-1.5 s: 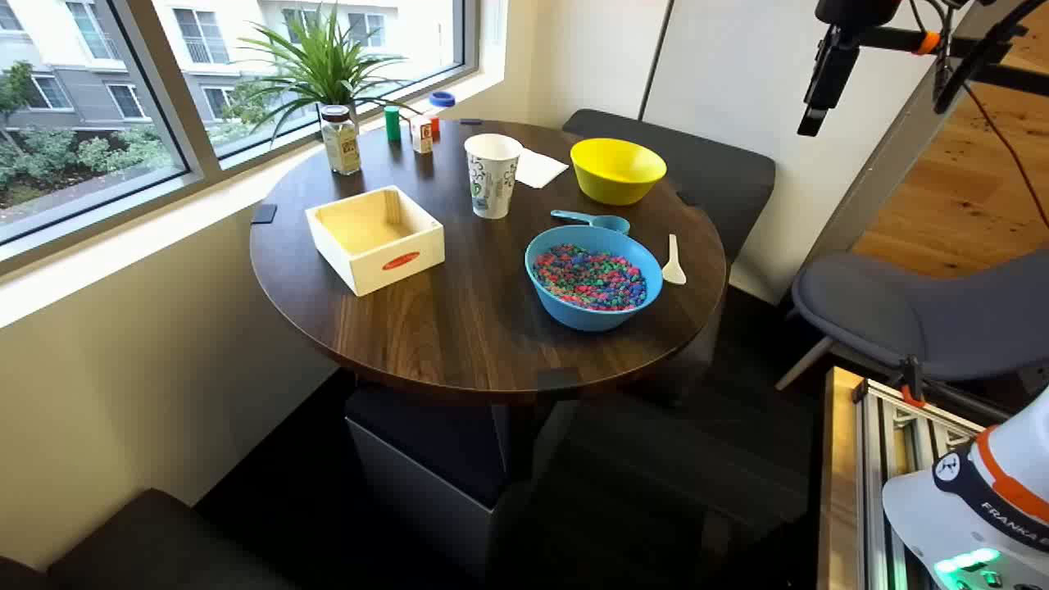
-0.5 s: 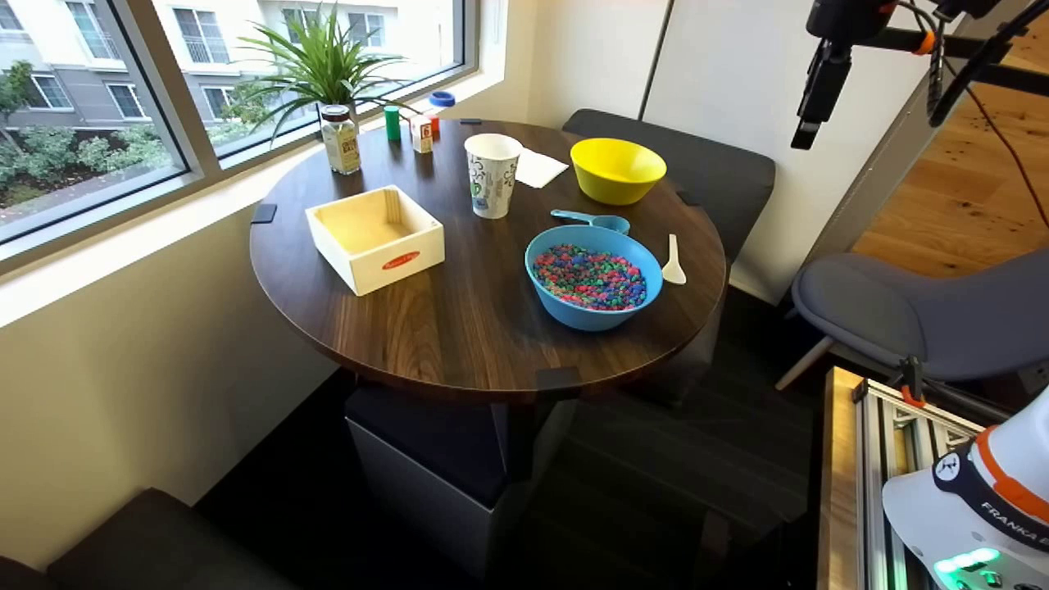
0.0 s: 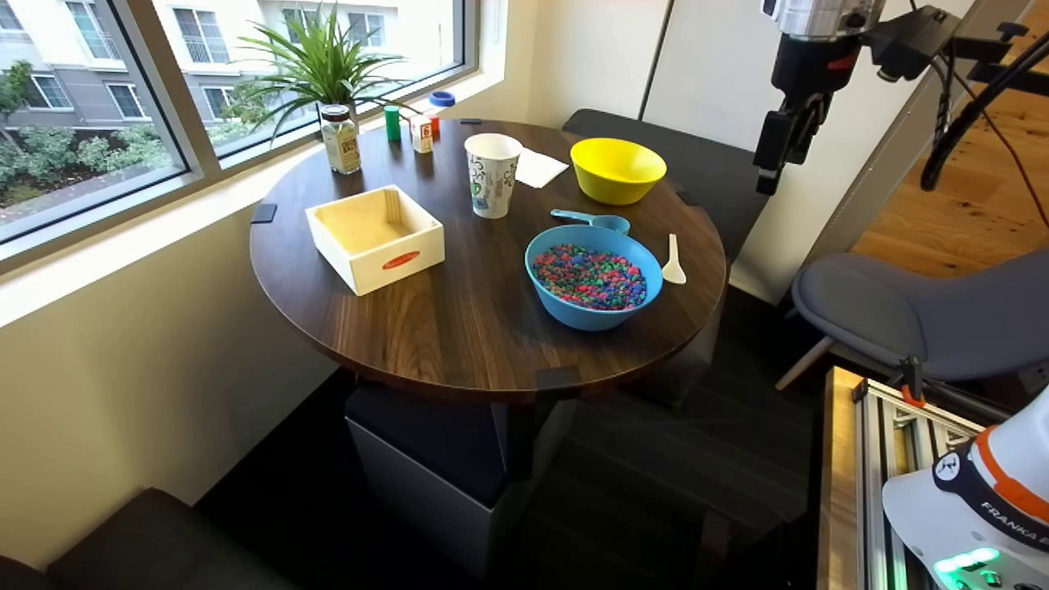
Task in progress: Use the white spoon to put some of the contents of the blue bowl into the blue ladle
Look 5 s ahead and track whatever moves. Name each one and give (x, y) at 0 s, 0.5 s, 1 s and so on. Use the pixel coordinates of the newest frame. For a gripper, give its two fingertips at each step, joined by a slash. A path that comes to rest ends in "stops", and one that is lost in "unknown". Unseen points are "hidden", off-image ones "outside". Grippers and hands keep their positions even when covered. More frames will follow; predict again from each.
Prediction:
white spoon: (674, 262) (674, 262) (674, 262) (674, 262) (674, 262) (674, 262) (674, 262) (676, 262) (677, 257) (678, 232) (675, 205)
gripper: (794, 162)/(767, 191) (760, 199)/(714, 216) (758, 201)/(711, 217) (725, 207)/(680, 218) (717, 233)/(668, 238) (712, 246)/(662, 249) (696, 248)/(650, 249) (677, 251)/(659, 251) (670, 249)/(663, 249) (671, 220)/(664, 221) (668, 186)/(661, 187)

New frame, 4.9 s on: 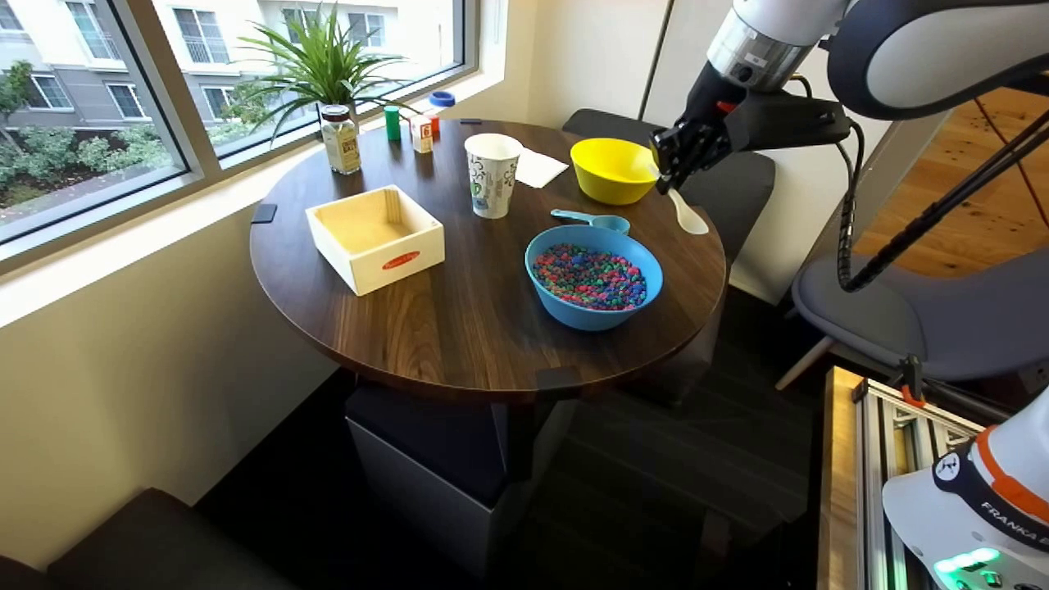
white spoon: (680, 205) (661, 204) (642, 203) (623, 205) (605, 221) (594, 240) (588, 252) stops
gripper: (669, 188)/(662, 189) (668, 186)/(660, 187) (641, 167)/(634, 168) (609, 181)/(602, 183) (592, 192)/(585, 194) (582, 212)/(575, 215) (576, 226)/(569, 229) stops

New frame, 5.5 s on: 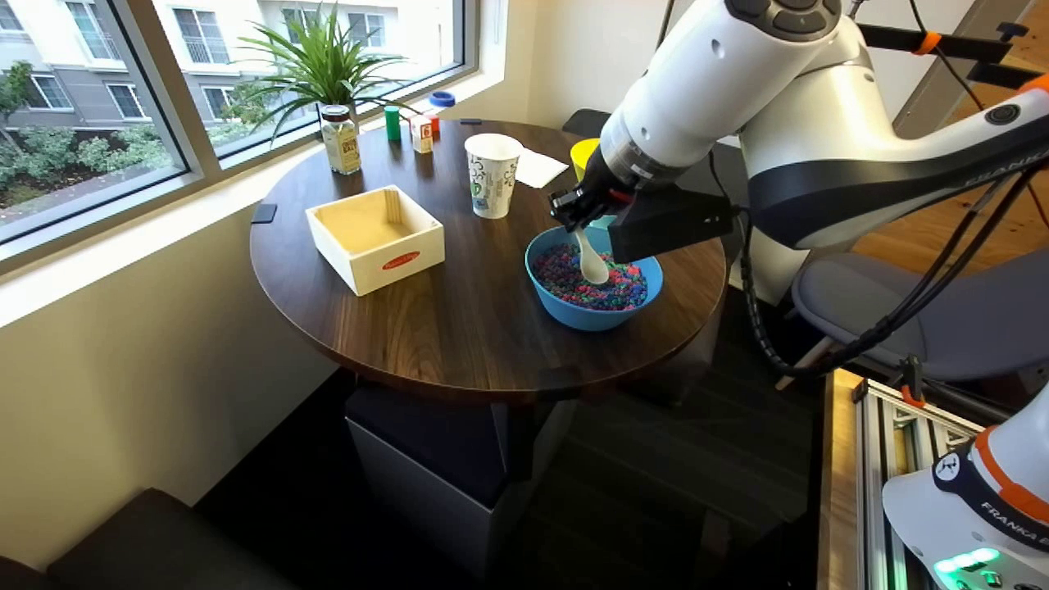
white spoon: (585, 249) (582, 268) (582, 264) (581, 255) (597, 217) (614, 179) (625, 168) (624, 168) (616, 173) (609, 174) (603, 175)
gripper: (576, 223)/(569, 224) (569, 242)/(562, 245) (572, 240)/(564, 242) (573, 232)/(564, 233) (577, 201)/(569, 202) (610, 157)/(602, 157) (627, 136)/(619, 137) (621, 141)/(613, 142) (609, 150)/(602, 152) (603, 152)/(596, 154) (596, 148)/(589, 151)

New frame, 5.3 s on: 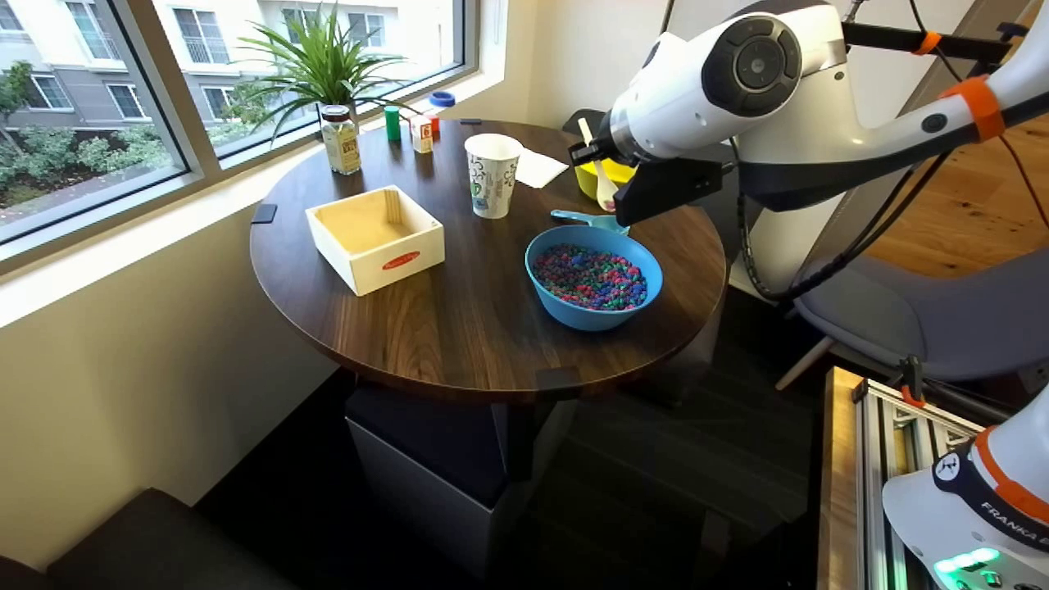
white spoon: (600, 175) (606, 176) (606, 178) (604, 176) (603, 179) (608, 176) (607, 160) (603, 150) (595, 160) (591, 172) (586, 199)
gripper: (595, 151)/(588, 153) (598, 153)/(591, 156) (596, 154)/(589, 158) (594, 153)/(587, 157) (593, 152)/(586, 156) (598, 154)/(591, 158) (601, 143)/(594, 147) (593, 121)/(585, 124) (587, 125)/(579, 129) (580, 141)/(572, 146) (579, 169)/(570, 174)

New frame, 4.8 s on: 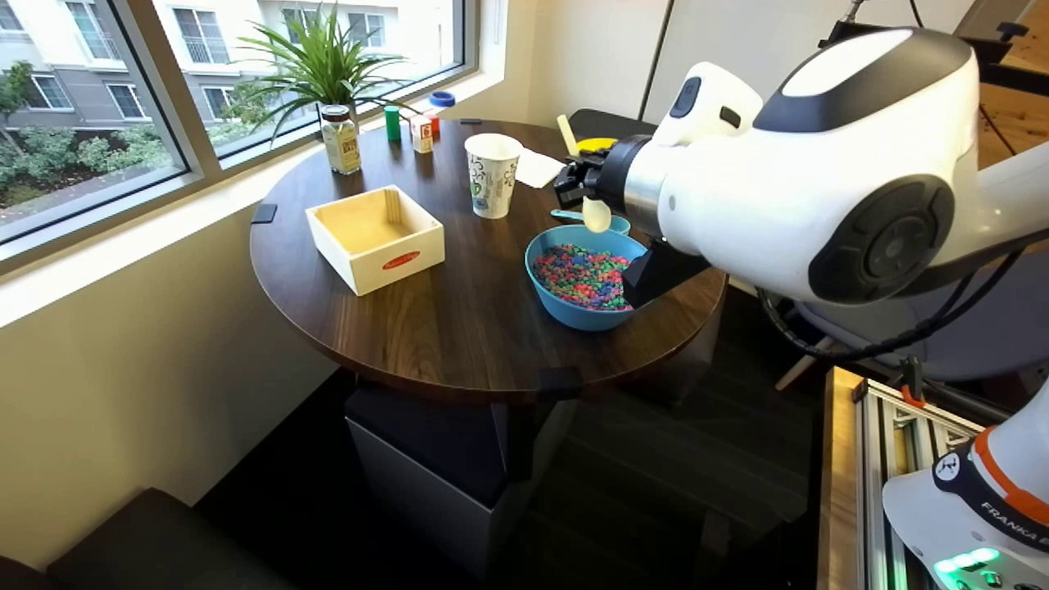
white spoon: (587, 188) (585, 215) (584, 227) (583, 236) (582, 239) stops
gripper: (578, 157)/(569, 161) (579, 186)/(570, 190) (580, 201)/(571, 205) (578, 208)/(569, 212) (578, 211)/(569, 214) (579, 216)/(571, 219) (584, 216)/(575, 219) (588, 215)/(579, 216) (587, 212)/(578, 213) (584, 221)/(575, 221) (579, 217)/(570, 216)

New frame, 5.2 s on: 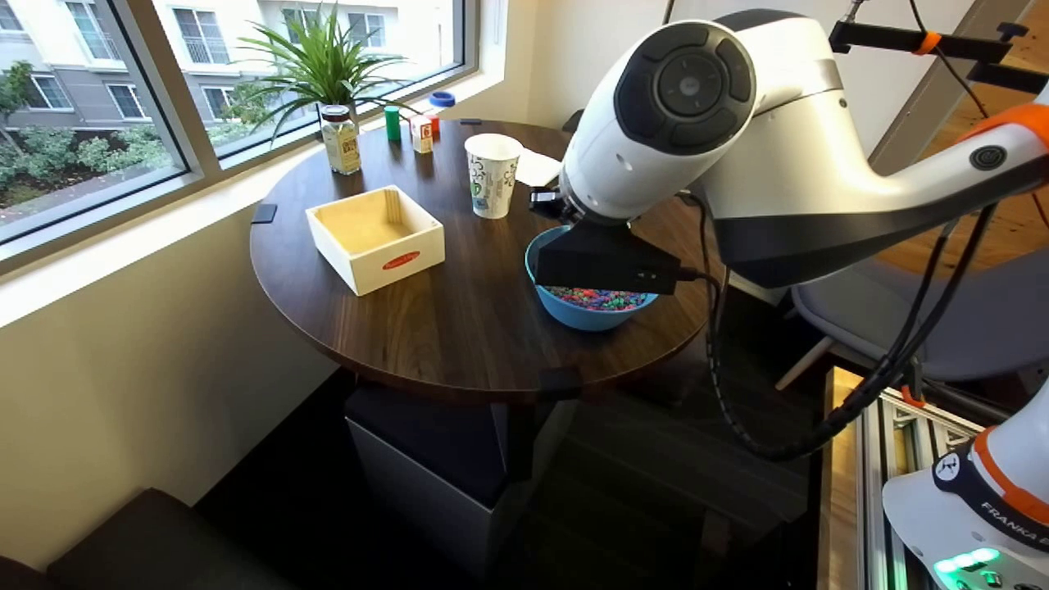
white spoon: (574, 241) (574, 228) (575, 203) (609, 170) (620, 159) (624, 154) (633, 141) (636, 131) (633, 124) (631, 118) (623, 120)
gripper: (576, 216)/(567, 215) (575, 201)/(567, 199) (582, 178)/(573, 176) (618, 144)/(610, 142) (626, 139)/(618, 136) (630, 134)/(622, 132) (644, 121)/(636, 118) (653, 109)/(645, 107) (652, 97)/(645, 96) (639, 88)/(633, 87) (629, 75)/(621, 75)

